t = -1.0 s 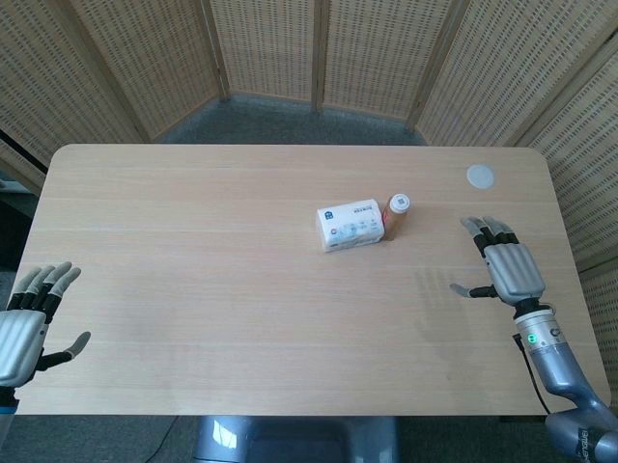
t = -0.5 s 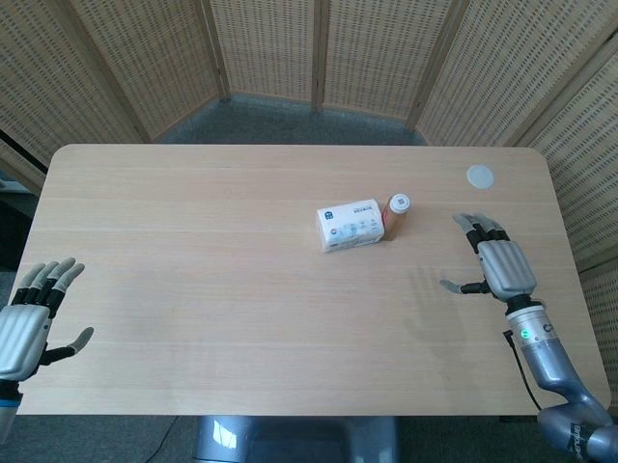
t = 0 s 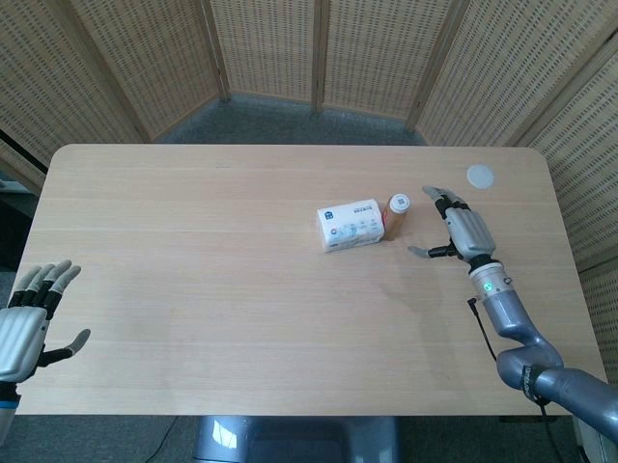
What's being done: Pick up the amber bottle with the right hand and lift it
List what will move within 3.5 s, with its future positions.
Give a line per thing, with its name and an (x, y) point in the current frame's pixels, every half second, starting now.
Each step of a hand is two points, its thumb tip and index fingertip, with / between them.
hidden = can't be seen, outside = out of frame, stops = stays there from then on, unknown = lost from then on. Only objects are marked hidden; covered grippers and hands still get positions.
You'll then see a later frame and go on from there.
amber bottle with white cap: (394, 218) (394, 218) (394, 218) (394, 218) (393, 216) (399, 221) (415, 213) (419, 202)
left robot hand: (88, 331)/(79, 267) (86, 330)/(76, 267) (82, 330)/(71, 267) (77, 332)/(66, 268) (71, 333)/(58, 271) (72, 333)/(59, 270) (78, 332)/(66, 269) (80, 335)/(68, 272)
right robot hand: (408, 248)/(423, 188) (408, 230)/(426, 177) (393, 231)/(411, 183) (379, 233)/(394, 185) (379, 229)/(392, 179) (388, 225)/(397, 197) (405, 217)/(413, 193) (407, 210)/(417, 183)

